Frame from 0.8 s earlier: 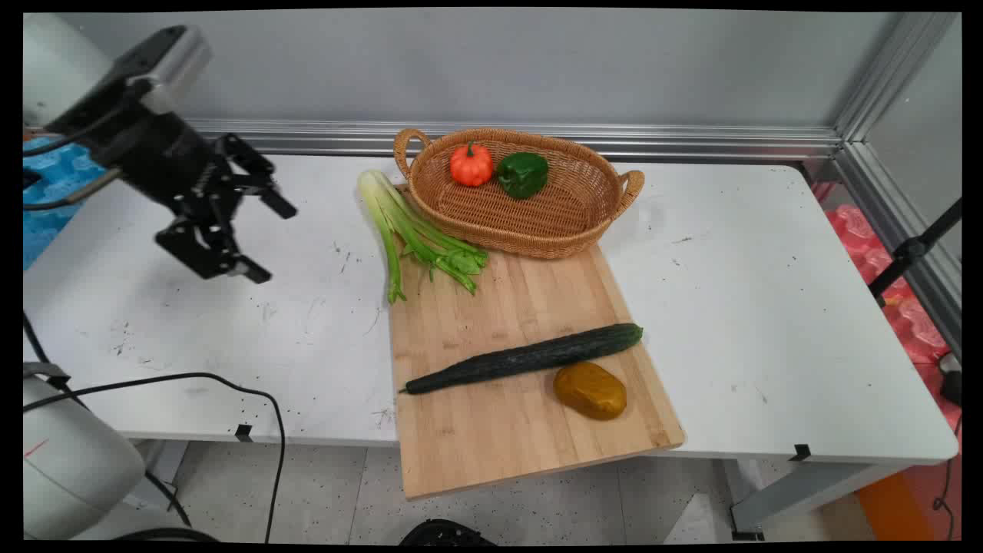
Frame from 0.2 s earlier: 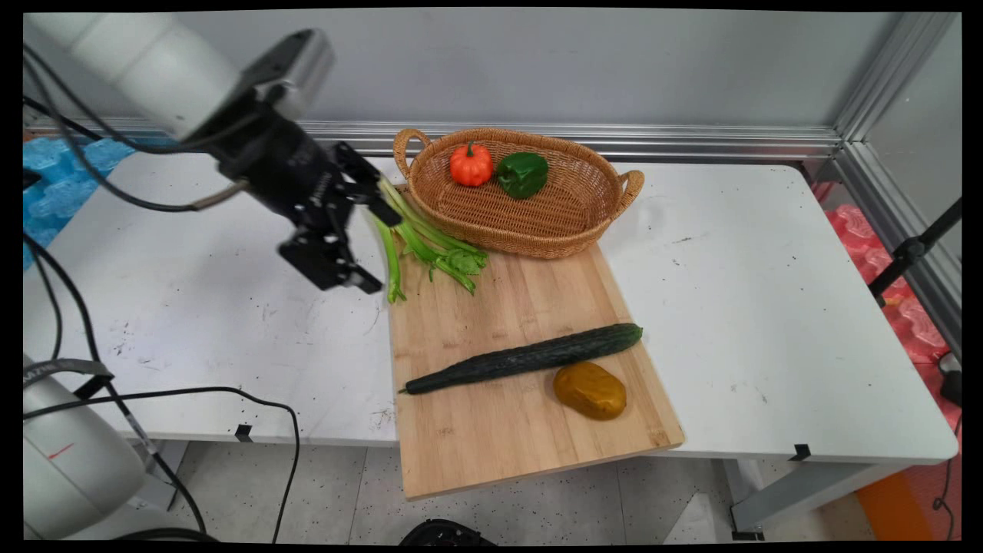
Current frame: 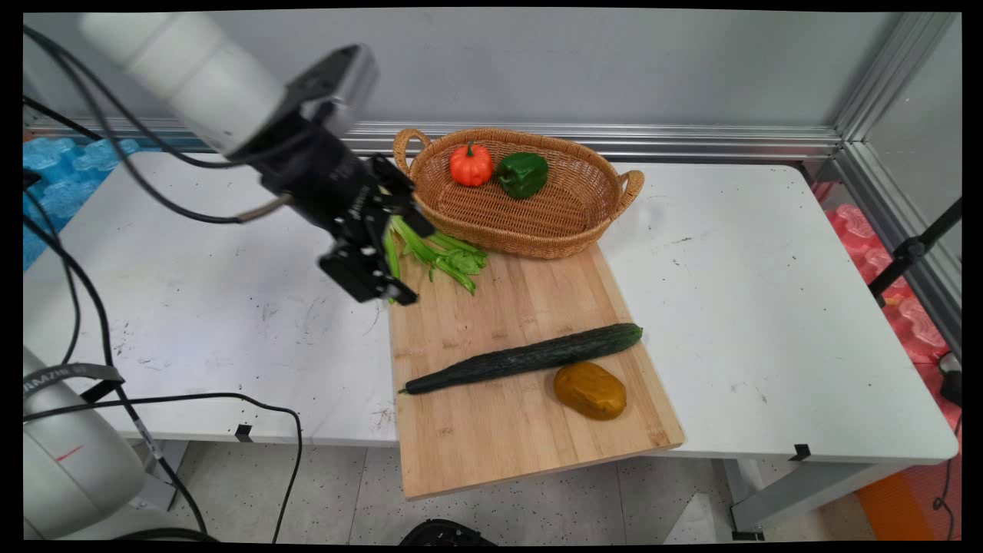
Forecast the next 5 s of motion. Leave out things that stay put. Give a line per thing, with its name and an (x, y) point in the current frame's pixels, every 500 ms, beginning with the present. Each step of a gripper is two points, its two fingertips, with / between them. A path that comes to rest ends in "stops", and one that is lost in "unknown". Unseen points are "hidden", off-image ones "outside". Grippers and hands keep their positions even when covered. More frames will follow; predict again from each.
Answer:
yellow-brown potato: (590, 390) (590, 390) (590, 390) (590, 390) (590, 390) (589, 383) (592, 373) (600, 348) (585, 295) (551, 226) (528, 165)
black two-finger gripper: (413, 300)/(430, 232) (494, 334)/(507, 265) (551, 370)/(564, 303) (582, 395)/(595, 330) (593, 413)/(602, 355) (596, 408)/(601, 360) (603, 399)/(604, 356) (613, 374)/(614, 331) (601, 318)/(602, 279) (573, 244)/(569, 212) (552, 179)/(546, 152)

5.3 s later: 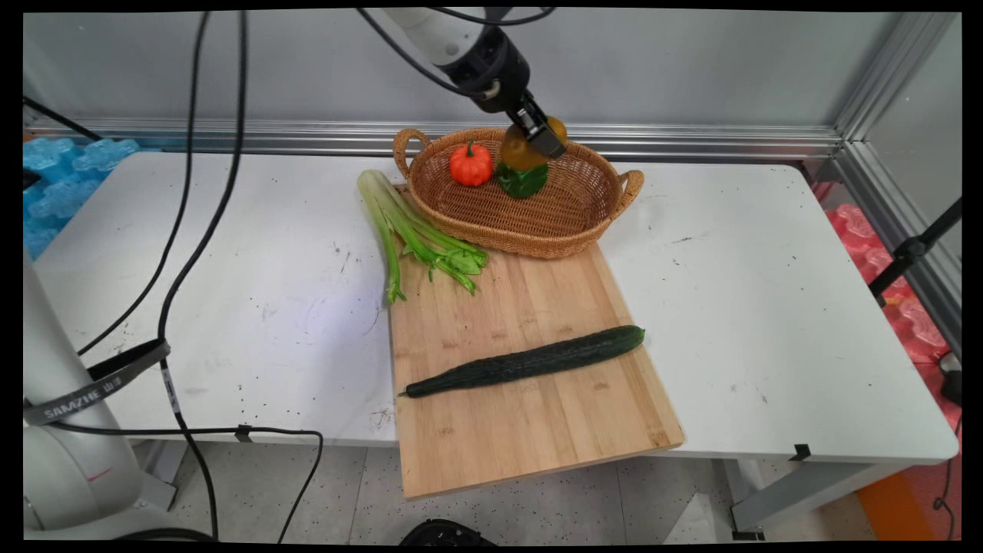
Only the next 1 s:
yellow-brown potato: (533, 144) (555, 150) (568, 172)
black two-finger gripper: (556, 155)/(548, 131) (578, 160)/(568, 137) (590, 180)/(579, 158)

